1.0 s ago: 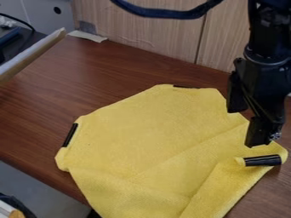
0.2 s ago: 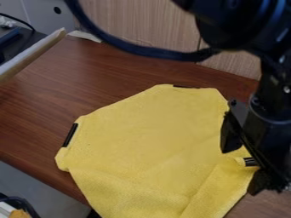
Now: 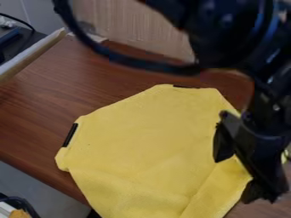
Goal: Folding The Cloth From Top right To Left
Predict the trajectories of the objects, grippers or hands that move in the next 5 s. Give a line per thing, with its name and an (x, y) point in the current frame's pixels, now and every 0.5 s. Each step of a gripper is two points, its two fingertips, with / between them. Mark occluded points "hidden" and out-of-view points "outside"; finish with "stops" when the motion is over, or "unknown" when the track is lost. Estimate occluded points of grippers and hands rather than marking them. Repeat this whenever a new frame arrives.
yellow cloth: (165, 156) (165, 156) (165, 156) (164, 155) (159, 154) (150, 151) (141, 147) (136, 144) (133, 142) (130, 142) (130, 143)
black robot gripper: (220, 160)/(246, 202) (219, 181)/(245, 216) (226, 194)/(240, 212) (228, 191)/(235, 200) (221, 168)/(227, 176) (200, 127)/(206, 132) (165, 106)/(171, 110) (138, 101)/(144, 104) (125, 104)/(131, 106) (120, 108)/(126, 109) (113, 105)/(128, 109)

